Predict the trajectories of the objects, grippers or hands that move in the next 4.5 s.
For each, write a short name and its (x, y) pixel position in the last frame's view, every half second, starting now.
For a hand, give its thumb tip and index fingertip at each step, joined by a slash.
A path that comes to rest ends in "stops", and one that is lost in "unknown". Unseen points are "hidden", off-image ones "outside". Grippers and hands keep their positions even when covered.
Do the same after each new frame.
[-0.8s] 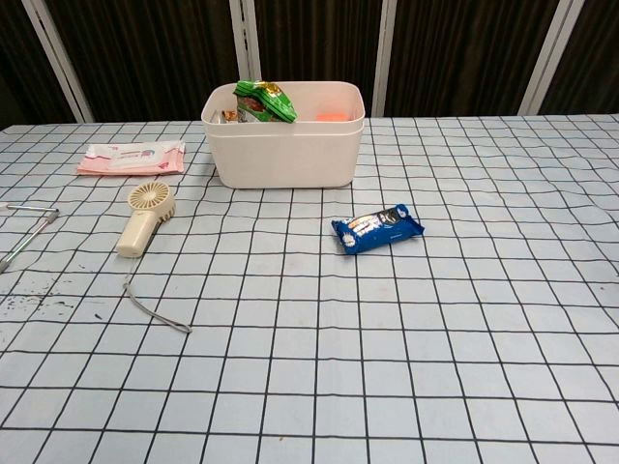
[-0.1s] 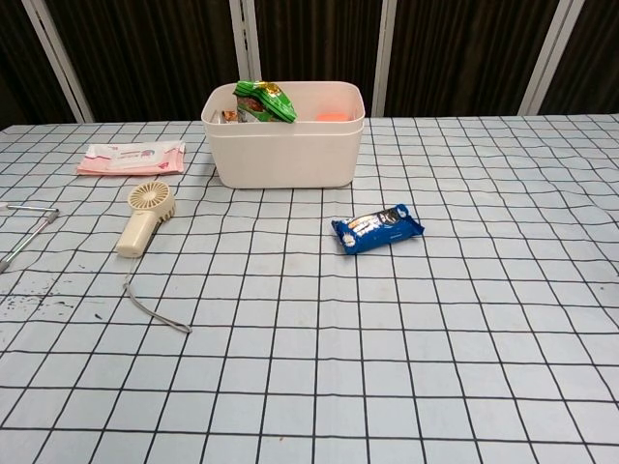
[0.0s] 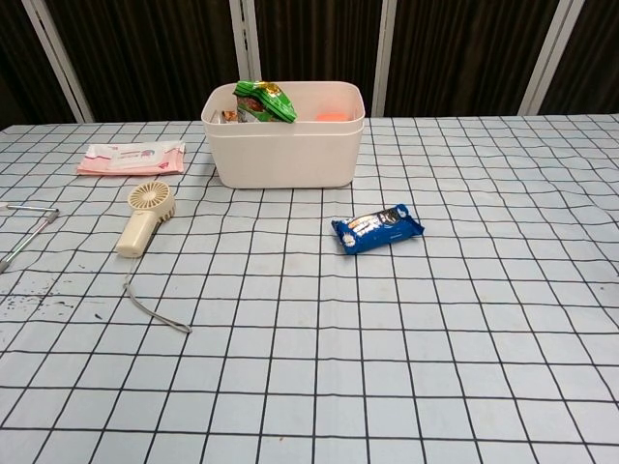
left robot hand: outside outside (91, 238)/(130, 196) (109, 248)/(146, 208) (107, 249)/(143, 209) (106, 251)/(142, 210) (109, 254)/(144, 210) (113, 254)/(146, 211) (99, 231)/(130, 180) (77, 195)/(108, 133)

